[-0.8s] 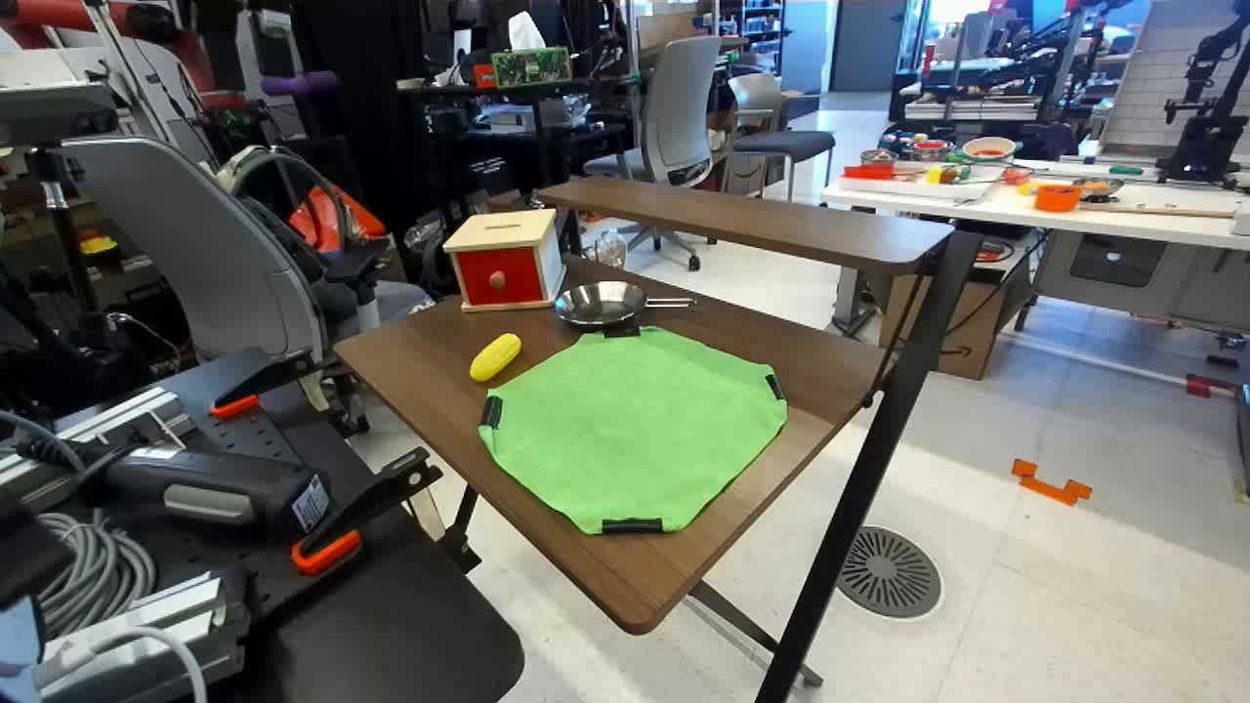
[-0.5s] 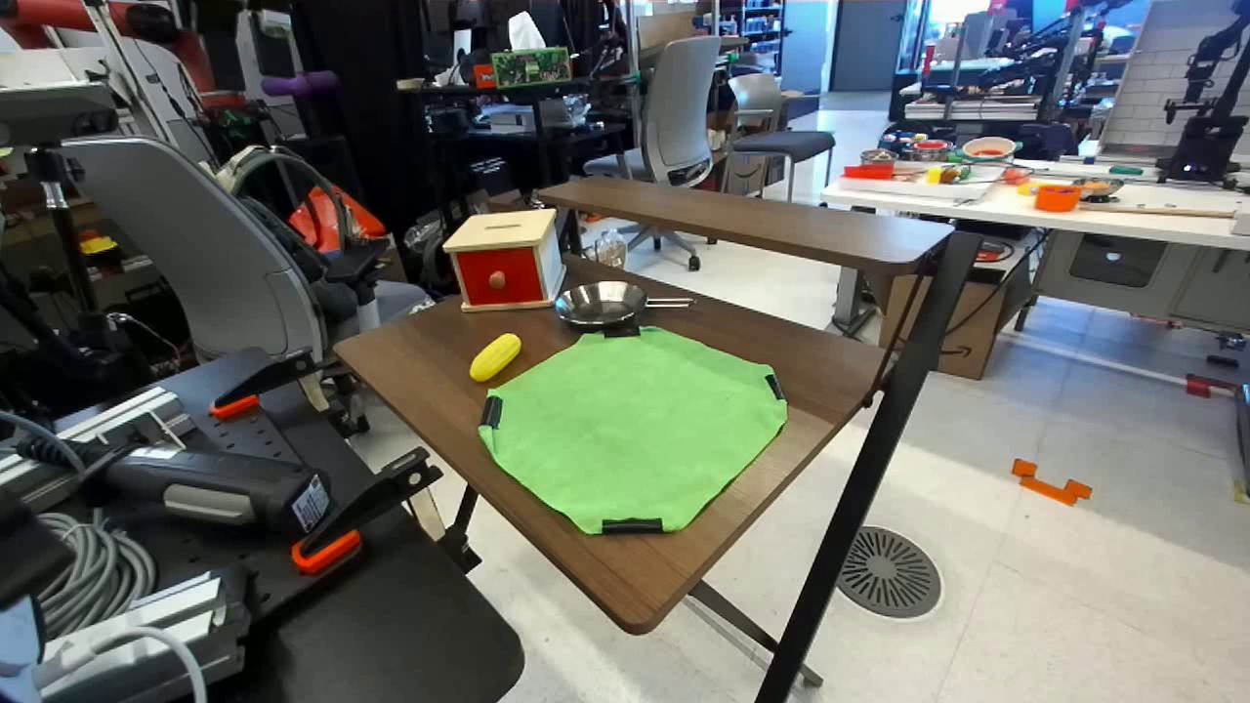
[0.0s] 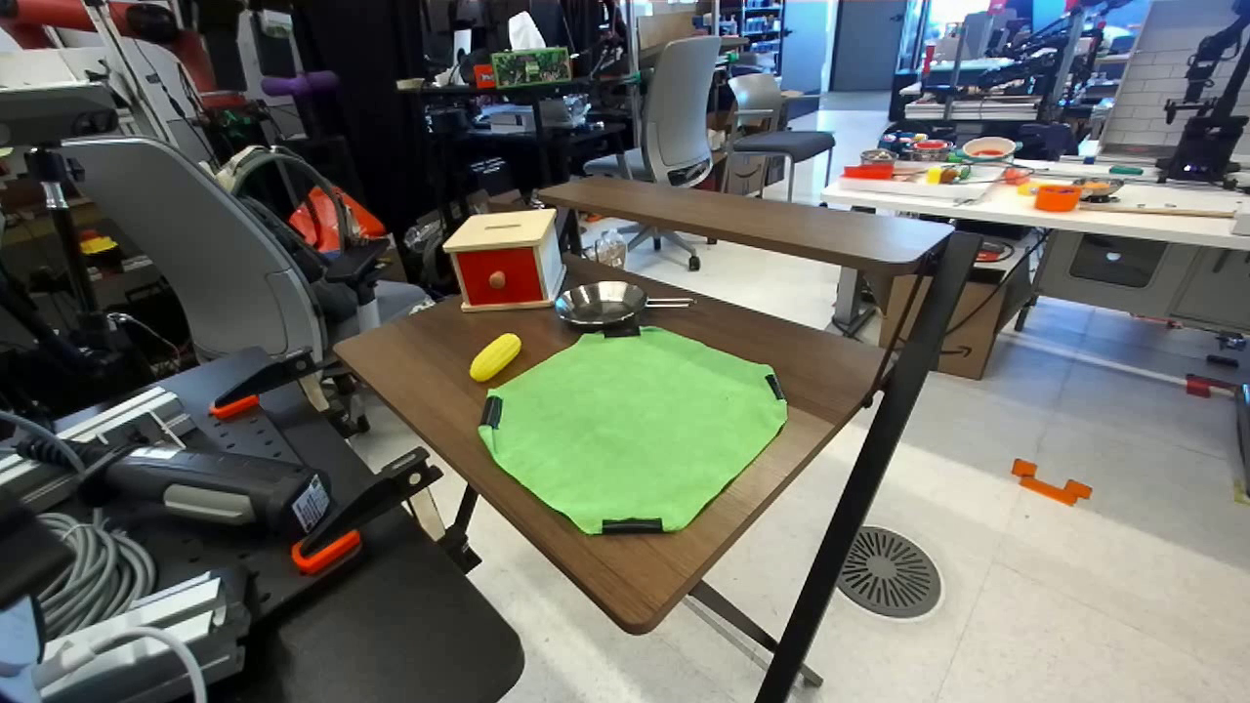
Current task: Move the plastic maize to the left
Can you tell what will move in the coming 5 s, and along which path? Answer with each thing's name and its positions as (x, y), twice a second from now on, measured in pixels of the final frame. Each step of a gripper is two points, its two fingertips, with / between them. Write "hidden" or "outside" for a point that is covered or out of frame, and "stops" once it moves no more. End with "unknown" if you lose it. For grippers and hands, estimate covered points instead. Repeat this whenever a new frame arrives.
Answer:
yellow plastic maize: (496, 357) (496, 357) (496, 357) (496, 357) (496, 357) (495, 355) (492, 351) (487, 336) (435, 311) (424, 293) (414, 297)
gripper: (282, 73)/(237, 87) (382, 116)/(335, 121) (455, 216)/(410, 208) (489, 287)/(444, 270) (499, 336)/(456, 315) (503, 361)/(465, 339) (501, 356)/(487, 347) (493, 340)/(485, 335) (442, 311)/(435, 309) (431, 287)/(423, 287) (420, 292)/(412, 292)

